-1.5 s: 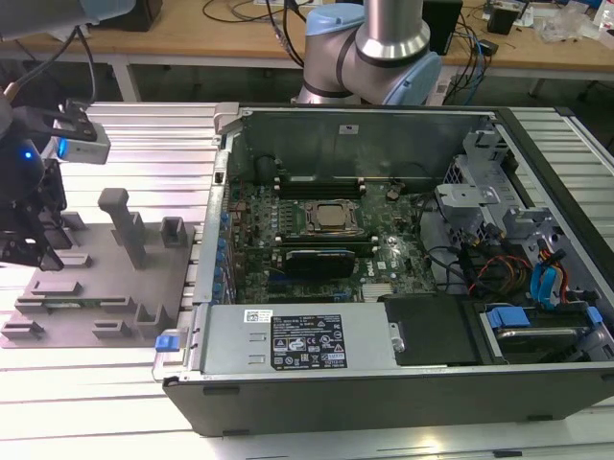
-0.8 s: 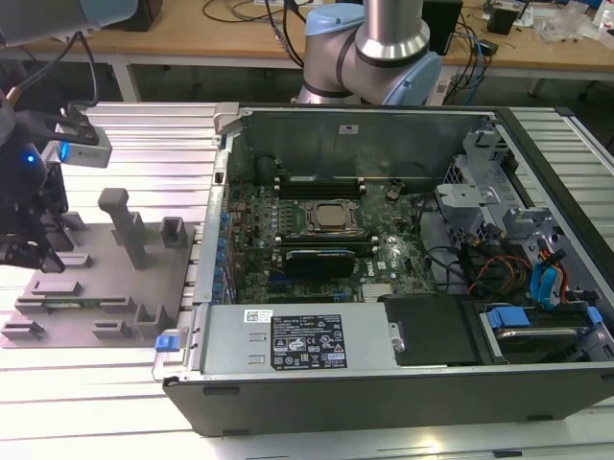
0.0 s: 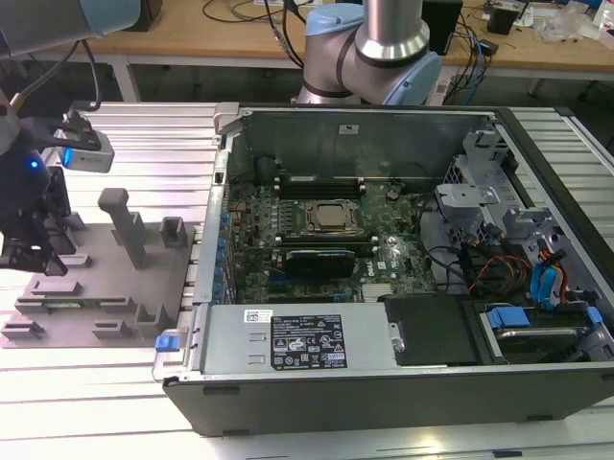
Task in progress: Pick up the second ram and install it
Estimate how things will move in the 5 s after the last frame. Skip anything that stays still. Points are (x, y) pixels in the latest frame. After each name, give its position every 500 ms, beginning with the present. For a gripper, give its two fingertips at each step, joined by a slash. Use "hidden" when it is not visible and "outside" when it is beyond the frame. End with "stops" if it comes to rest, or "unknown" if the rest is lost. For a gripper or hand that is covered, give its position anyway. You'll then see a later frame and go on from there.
gripper: (55, 261)/(48, 278) (57, 263)/(50, 281) (59, 266)/(52, 284) (60, 272)/(53, 289) (62, 280)/(55, 297) (63, 283)/(56, 300) (64, 285)/(58, 302) (65, 289)/(59, 306) (66, 298)/(59, 314) (66, 302)/(60, 319) (66, 305)/(61, 317)

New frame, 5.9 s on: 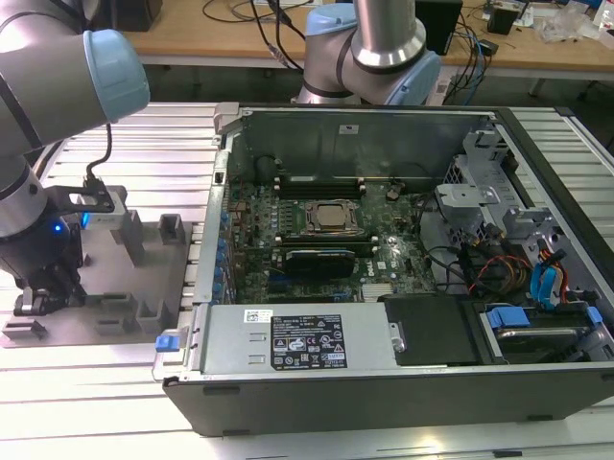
green RAM stick: (74, 300) (72, 299) (71, 298) (69, 295) (65, 289) (60, 281) (55, 274) (47, 264) (42, 258) (36, 251) (32, 244)
gripper: (64, 311)/(63, 311) (64, 311)/(63, 311) (64, 310)/(63, 311) (59, 304)/(59, 305) (56, 299)/(56, 300) (51, 290)/(50, 291) (45, 282)/(45, 282) (38, 271)/(38, 272) (33, 264)/(33, 264) (28, 255)/(28, 256) (24, 249)/(24, 249)

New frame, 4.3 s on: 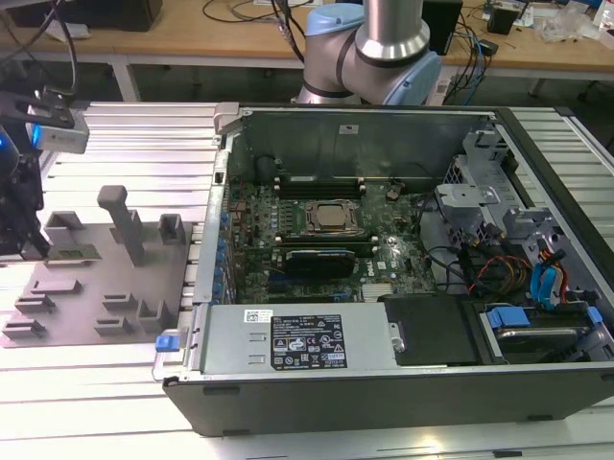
green RAM stick: (38, 254) (34, 247) (28, 241) (22, 234) (16, 226) (12, 219) (8, 210) (4, 200) (1, 189) (0, 183) (2, 183)
gripper: (30, 258)/(30, 259) (26, 251)/(25, 252) (21, 244)/(21, 245) (16, 236)/(16, 237) (12, 229)/(11, 230) (6, 220)/(5, 221) outside outside outside outside outside

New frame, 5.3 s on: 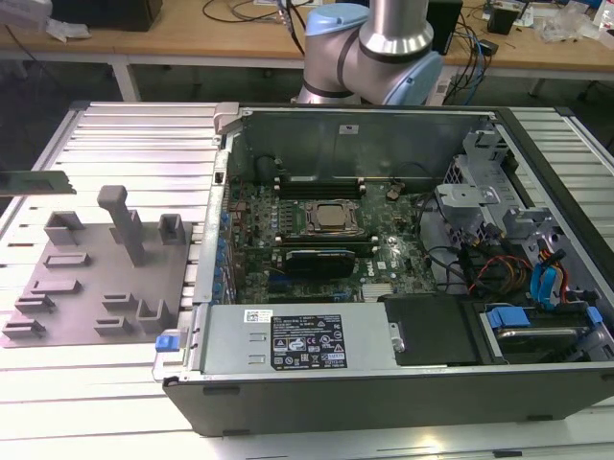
green RAM stick: (3, 183) (26, 183) (48, 183) (61, 183) (81, 183) (99, 183) (115, 183) (138, 183) (161, 183) (181, 182) (206, 182)
gripper: outside (22, 183)/(21, 184) (50, 183)/(49, 184) (68, 183)/(68, 184) (87, 183)/(87, 184) (105, 183)/(105, 184) (124, 183)/(124, 184) (140, 184)/(140, 184) (166, 184)/(166, 184) (186, 184)/(186, 184) (213, 184)/(213, 184)

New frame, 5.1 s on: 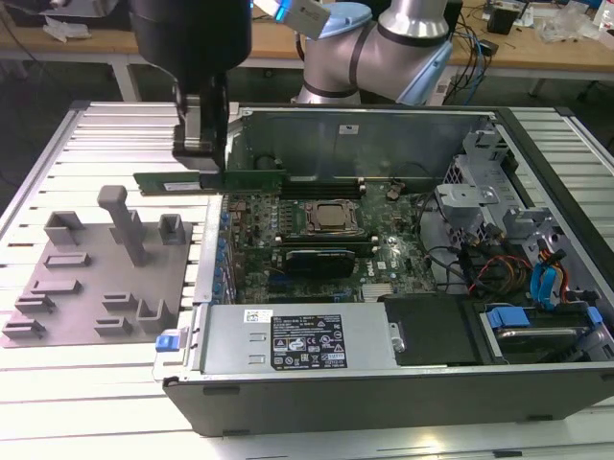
green RAM stick: (211, 182) (229, 182) (247, 182) (266, 182) (282, 182) (297, 182) (325, 181) (330, 172) (331, 162) stops
gripper: (216, 184)/(216, 184) (234, 184)/(234, 185) (252, 184)/(251, 185) (269, 184)/(269, 185) (288, 184)/(288, 184) (302, 184)/(302, 184) (328, 183)/(328, 184) (331, 177)/(331, 178) (333, 165)/(333, 166) stops

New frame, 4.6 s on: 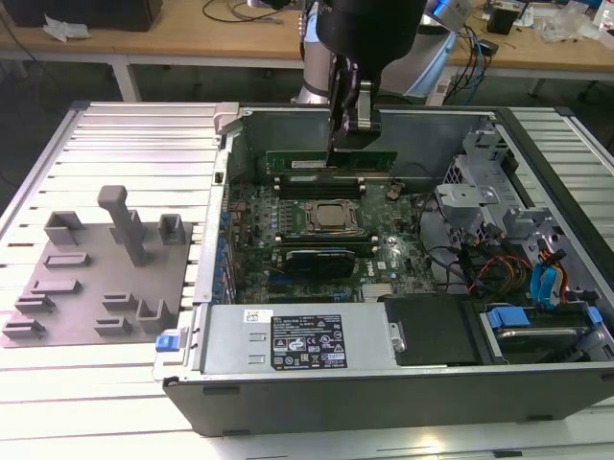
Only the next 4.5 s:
green RAM stick: (331, 162) (331, 162) (331, 164) (330, 170) (330, 176) (329, 182) (329, 184) (329, 189) (328, 194) (327, 199)
gripper: (333, 165)/(333, 165) (333, 165)/(334, 165) (333, 168)/(333, 169) (332, 178)/(332, 178) (331, 182)/(331, 182) (330, 185)/(331, 186) (330, 187)/(330, 188) (330, 191)/(330, 191) (328, 199)/(328, 200) (328, 203)/(328, 204)

